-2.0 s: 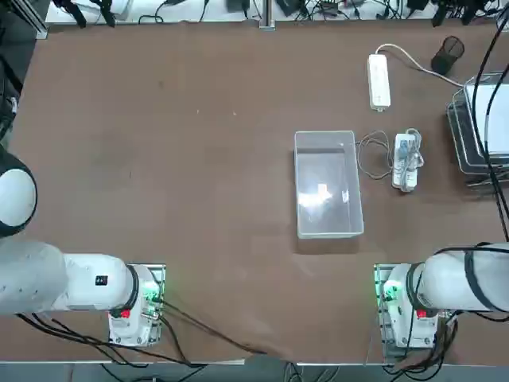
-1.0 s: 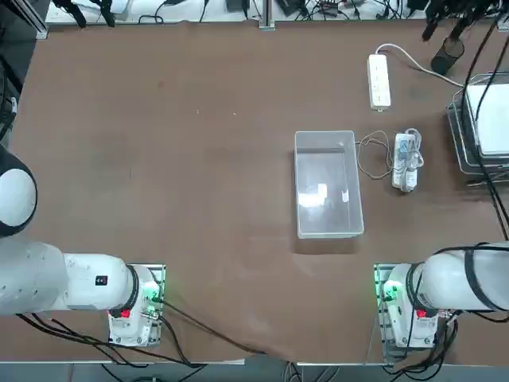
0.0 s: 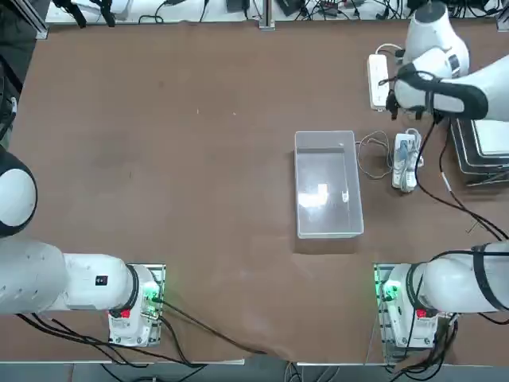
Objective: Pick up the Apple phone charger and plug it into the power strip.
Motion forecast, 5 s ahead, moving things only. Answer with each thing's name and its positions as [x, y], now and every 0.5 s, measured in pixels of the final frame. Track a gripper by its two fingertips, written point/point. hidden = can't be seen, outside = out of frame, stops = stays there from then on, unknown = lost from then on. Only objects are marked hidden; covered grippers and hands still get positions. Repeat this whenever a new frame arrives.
light blue phone charger: [404, 147] [404, 147] [404, 147] [404, 147] [404, 147] [404, 147] [405, 146] [405, 139] [402, 122] [392, 102] [388, 92]
right gripper: [394, 119]/[418, 119] [393, 130]/[417, 130] [392, 141]/[415, 141] [393, 146]/[414, 146] [394, 150]/[413, 150] [397, 151]/[412, 151] [399, 150]/[412, 149] [398, 141]/[412, 141] [395, 121]/[409, 121] [386, 103]/[399, 102] [383, 92]/[395, 91]

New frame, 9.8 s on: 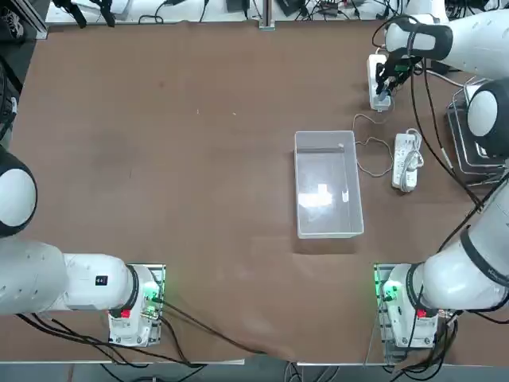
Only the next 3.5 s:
right gripper: [378, 94]/[390, 92] [377, 95]/[389, 94] [377, 95]/[389, 94] [376, 94]/[389, 92] [376, 87]/[392, 87] [380, 69]/[401, 72] [397, 43]/[421, 45] [416, 30]/[443, 29]

